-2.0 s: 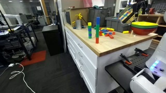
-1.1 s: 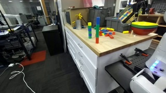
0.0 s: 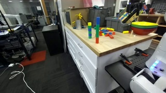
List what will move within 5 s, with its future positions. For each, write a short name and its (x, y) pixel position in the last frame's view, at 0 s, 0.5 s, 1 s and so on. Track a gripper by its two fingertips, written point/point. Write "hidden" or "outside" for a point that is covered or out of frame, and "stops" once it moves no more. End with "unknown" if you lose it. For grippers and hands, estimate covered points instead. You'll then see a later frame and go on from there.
gripper: (136, 16)/(129, 17) (127, 19)/(119, 20) (122, 21)/(115, 22) (123, 24)/(116, 25) (124, 24)/(116, 25) (124, 24)/(116, 25) (118, 25)/(111, 26) (110, 23)/(104, 25) (109, 22)/(104, 24) (108, 26)/(103, 28) (107, 27)/(103, 30)

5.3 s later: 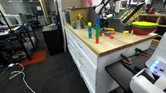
blue cylinder block: (104, 30) (104, 30) (105, 31) (105, 31) (109, 27) (114, 25) (118, 23) (121, 22) (123, 21) stops
gripper: (107, 28)/(104, 30) (106, 30)/(103, 32) (106, 31)/(104, 32) (106, 31)/(105, 32) (110, 29)/(109, 29) (116, 25)/(115, 26) (120, 23)/(120, 25) (124, 22)/(123, 23) (126, 21)/(126, 22) stops

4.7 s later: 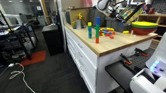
blue cylinder block: (123, 22) (125, 23) (125, 25) (123, 27) (122, 30) (122, 31) (122, 32) (122, 33) (123, 34) (123, 36) (121, 38)
gripper: (126, 22)/(125, 23) (128, 22)/(127, 23) (128, 25)/(127, 26) (126, 27)/(124, 28) (126, 29)/(124, 30) (126, 30)/(124, 32) (125, 31)/(123, 33) (126, 32)/(123, 33) (126, 32)/(124, 33) (127, 31)/(123, 33) (126, 29)/(120, 32)

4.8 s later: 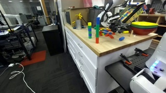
blue cylinder block: (122, 38) (121, 38) (121, 38) (121, 38) (121, 38) (121, 38) (121, 38) (121, 38) (121, 37) (121, 32) (121, 27)
gripper: (127, 30)/(121, 33) (124, 27)/(118, 30) (123, 28)/(116, 29) (123, 32)/(115, 32) (124, 34)/(115, 34) (126, 35)/(118, 36) (127, 37)/(119, 37) (125, 38)/(120, 38) (124, 38)/(121, 38) (125, 32)/(122, 33) (123, 25)/(120, 25)

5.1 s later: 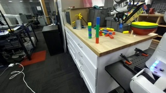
blue cylinder block: (121, 26) (119, 27) (118, 30) (117, 31) (116, 31) (116, 33) (114, 34) (114, 34) (115, 34) stops
gripper: (123, 24)/(120, 25) (120, 26)/(117, 26) (119, 29)/(116, 29) (118, 29)/(116, 30) (118, 29)/(115, 29) (118, 31)/(115, 31) (116, 32)/(113, 32) (116, 32)/(113, 32) (117, 32)/(114, 32) stops

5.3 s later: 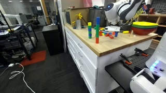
gripper: (118, 32)/(115, 32) (119, 33)/(114, 32) (119, 34)/(111, 33) (119, 33)/(111, 32) (118, 33)/(110, 32) (126, 27)/(117, 27) (125, 23)/(117, 24) (123, 23)/(117, 23) (123, 23)/(116, 24) (121, 26)/(115, 26) (119, 27)/(113, 28)

